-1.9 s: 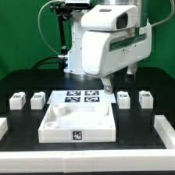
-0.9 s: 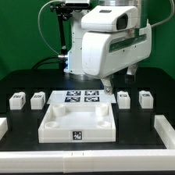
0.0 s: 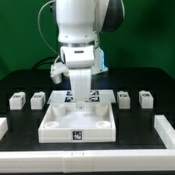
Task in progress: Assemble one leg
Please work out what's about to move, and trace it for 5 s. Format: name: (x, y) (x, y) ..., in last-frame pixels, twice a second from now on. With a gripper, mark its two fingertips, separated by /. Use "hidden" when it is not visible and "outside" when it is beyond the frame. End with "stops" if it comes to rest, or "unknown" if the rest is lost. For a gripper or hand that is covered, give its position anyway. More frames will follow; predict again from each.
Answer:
white square tabletop: (78, 122) (78, 122) (83, 123) (86, 124) (106, 130) (121, 136) (125, 136) stops
gripper: (80, 110)/(78, 100) (79, 112)/(78, 106) (78, 110)/(78, 109) (79, 110)/(78, 109) (103, 117)/(103, 116) (115, 121)/(115, 120) (119, 122)/(119, 121) (120, 126)/(117, 118) (120, 128)/(117, 116) (121, 106)/(122, 96) (129, 99)/(141, 91)

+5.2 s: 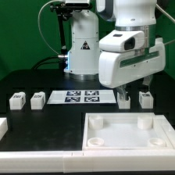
white table leg with tags: (146, 100) (146, 100) (146, 100) (146, 100) (146, 100) (146, 100) (146, 98) (146, 90) (146, 77) (150, 68) (150, 72)
gripper: (127, 99)/(143, 92) (135, 95)/(159, 92) (138, 93)/(161, 90) (140, 93)/(164, 92) (139, 97)/(163, 96) (137, 100)/(159, 100) (143, 100)/(153, 100) (143, 92)/(153, 91) (142, 72)/(154, 71) (144, 59)/(157, 57) (143, 62)/(157, 60)

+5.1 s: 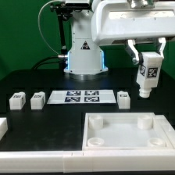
white table leg with tags: (149, 73) (167, 93) (161, 108) (161, 118) (162, 124) (161, 125) (160, 125) (160, 125) (160, 125) (161, 125) (162, 125)
gripper: (142, 63)/(155, 62) (158, 88)/(173, 86) (153, 99)/(168, 97) (152, 108)/(167, 106) (152, 114)/(167, 111) (145, 115)/(173, 110) (143, 115)/outside (147, 114)/outside (146, 116)/outside (155, 114)/(173, 110) (154, 114)/(172, 113)

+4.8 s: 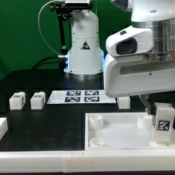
white table leg with tags: (163, 125) (160, 125) (160, 125) (160, 125) (159, 125) (158, 125) (157, 126) (158, 126) (160, 126) stops
gripper: (155, 113)/(172, 111) (155, 113)/(170, 116) (154, 112)/(172, 118) (146, 116)/outside (144, 123)/(172, 114) (152, 119)/(168, 117) (150, 117)/(164, 120) (159, 115)/(166, 121) (150, 114)/outside (143, 117)/outside (153, 117)/(170, 118)

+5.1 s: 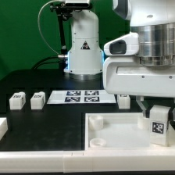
gripper: (153, 117)/(169, 119) (161, 116)/(169, 122) (158, 115)/(170, 125) (146, 117)/outside (147, 120)/outside (154, 120)/(170, 122) (161, 119)/(167, 125) (161, 117)/(171, 127) (150, 119)/outside (142, 122)/outside (150, 121)/(167, 121)

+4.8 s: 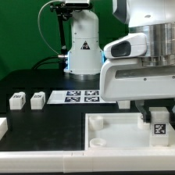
white square tabletop: (126, 136) (126, 136) (126, 136) (126, 136) (126, 136) (126, 136) (125, 136) (121, 134) (116, 133) (118, 134) (118, 135)
white table leg with tags: (159, 127) (158, 127) (159, 127) (159, 127) (159, 127) (159, 127) (156, 127) (150, 127) (144, 127) (146, 126) (147, 126)
gripper: (150, 122)/(170, 120) (150, 119)/(163, 123) (155, 117)/(159, 123) (154, 115)/(159, 127) (153, 114)/(173, 124) (144, 118)/outside (147, 120)/(173, 120) (145, 118)/(161, 121) (137, 118)/(152, 122) (130, 113)/(162, 120) (135, 101)/(169, 107)

